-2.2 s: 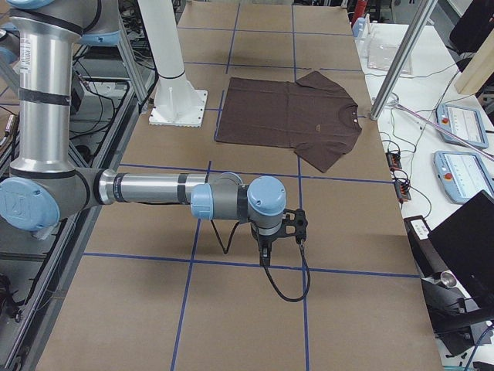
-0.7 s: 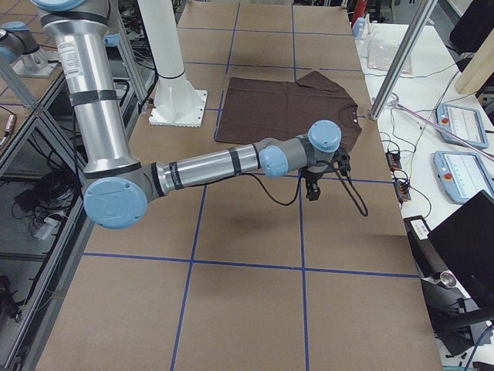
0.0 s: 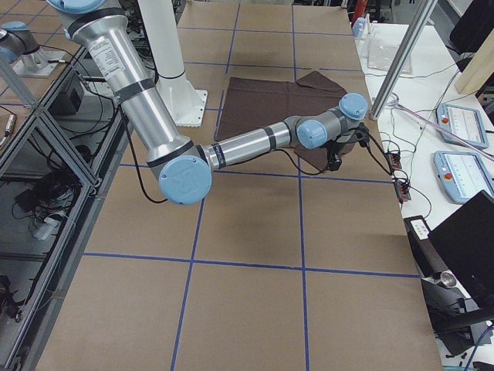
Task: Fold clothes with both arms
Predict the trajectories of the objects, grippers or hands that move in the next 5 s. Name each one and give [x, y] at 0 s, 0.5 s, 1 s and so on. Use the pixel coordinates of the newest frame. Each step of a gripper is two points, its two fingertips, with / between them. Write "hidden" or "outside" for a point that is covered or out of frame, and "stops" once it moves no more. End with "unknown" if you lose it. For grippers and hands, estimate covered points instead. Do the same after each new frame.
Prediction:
robot's right gripper: [323, 149]/[329, 169] [323, 153]/[328, 171] [321, 154]/[325, 170] [320, 158]/[324, 173] [319, 161]/[323, 176] [320, 168]/[321, 172] [322, 163]/[322, 164] [322, 134]/[322, 134] [317, 118]/[318, 118] [315, 114]/[318, 120] [309, 109]/[314, 124]

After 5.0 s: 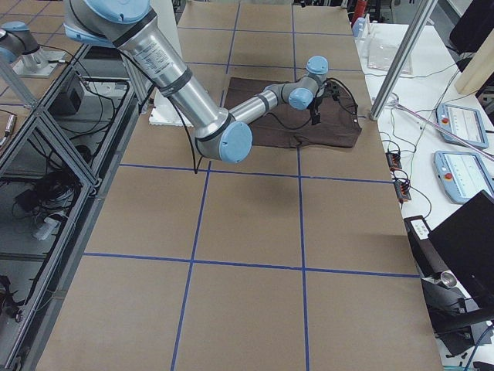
robot's left gripper: outside/[301, 4] [307, 27]/[308, 33] [313, 50]/[316, 58] [315, 63]/[318, 71] [315, 68]/[318, 75] [316, 68]/[318, 75] [316, 69]/[318, 76] [316, 70]/[318, 75] [318, 73]/[318, 74] [324, 73]/[324, 73] [328, 87]/[328, 87]
robot's right gripper: [310, 109]/[315, 123] [298, 111]/[301, 126] [290, 115]/[295, 131] stops

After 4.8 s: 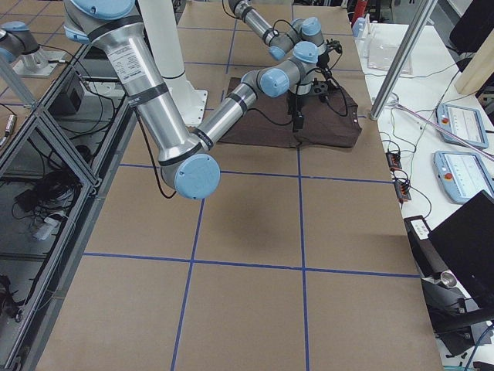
robot's left gripper: [328, 81]/[328, 81] [326, 92]/[327, 93] [320, 89]/[324, 95] [302, 67]/[303, 75] [289, 48]/[288, 55] [286, 45]/[284, 52] [286, 45]/[284, 51] [286, 44]/[284, 50] [286, 43]/[283, 49] stops
robot's right gripper: [290, 115]/[295, 131] [290, 115]/[295, 131] [290, 116]/[294, 132] [277, 118]/[277, 135] [252, 124]/[249, 139] [235, 126]/[231, 139] [228, 128]/[224, 141] [224, 132]/[220, 145] [221, 135]/[218, 147] [220, 137]/[217, 145] [219, 141]/[219, 141]

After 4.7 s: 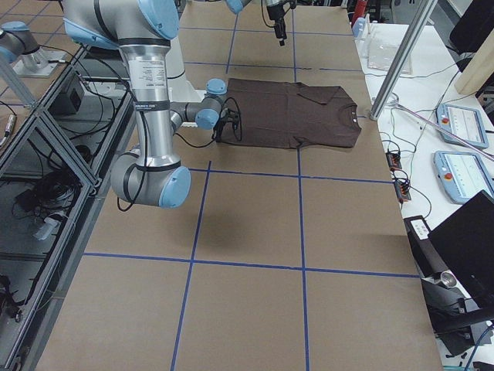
robot's left gripper: [285, 40]/[283, 46] [284, 41]/[282, 47] [266, 53]/[266, 59] [239, 65]/[242, 72] [229, 72]/[233, 80] [228, 74]/[233, 82] [228, 75]/[233, 84] [229, 79]/[232, 84] [230, 82]/[231, 82] [231, 81]/[231, 81] [228, 68]/[228, 68]
robot's right gripper: [219, 139]/[218, 143] [219, 138]/[219, 139] [222, 129]/[222, 129] [225, 119]/[225, 119] [227, 116]/[227, 117] [227, 116]/[227, 117] [227, 117]/[227, 117] [227, 117]/[227, 117] [228, 117]/[228, 117] [228, 117]/[228, 117] [223, 114]/[223, 114]

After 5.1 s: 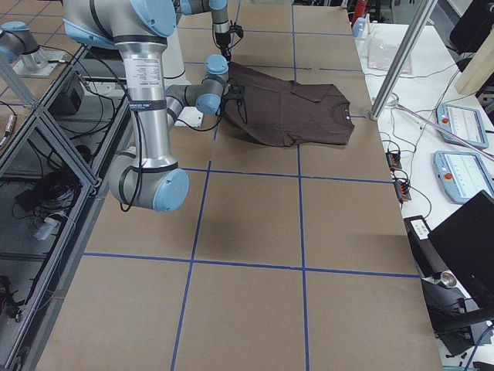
dark brown T-shirt: [283, 110] [268, 107] [273, 107] [281, 108] [288, 109] [290, 108] stops
robot's left gripper: [226, 66]/[226, 67] [210, 58]/[210, 58] [223, 52]/[223, 52] [259, 55]/[259, 55] [287, 59]/[287, 59] [300, 64]/[300, 65] [308, 70]/[308, 71] [309, 71]/[310, 71] [310, 71]/[311, 71] [309, 69]/[312, 73] [308, 64]/[314, 72]
robot's right gripper: [221, 114]/[221, 114] [203, 109]/[203, 109] [222, 108]/[222, 108] [259, 112]/[259, 112] [286, 118]/[286, 118] [304, 120]/[304, 121] [315, 123]/[314, 123] [317, 122]/[317, 123] [318, 123]/[318, 123] [319, 119]/[318, 126] [299, 115]/[297, 131]

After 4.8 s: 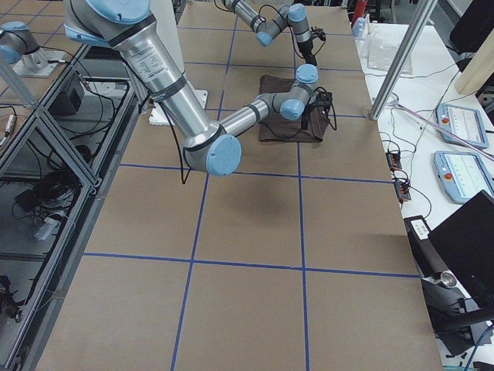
dark brown T-shirt: [293, 109] [293, 109] [293, 109] [293, 109] [274, 118] [255, 127] [244, 132] [242, 132] [242, 132] [242, 132] [247, 129]
robot's left gripper: [308, 65]/[314, 73] [308, 62]/[313, 69] [307, 61]/[313, 68] [307, 61]/[313, 67] [307, 61]/[313, 67] [306, 61]/[312, 68] [302, 64]/[307, 70] [270, 76]/[276, 82] [245, 88]/[252, 93] [241, 91]/[247, 97] [242, 95]/[243, 96]
robot's right gripper: [311, 114]/[309, 128] [281, 123]/[278, 139] [270, 127]/[268, 142] [269, 132]/[268, 137] [265, 135]/[265, 135] [220, 143]/[220, 143] [194, 136]/[193, 139] [222, 111]/[218, 126] [241, 97]/[236, 116] stops

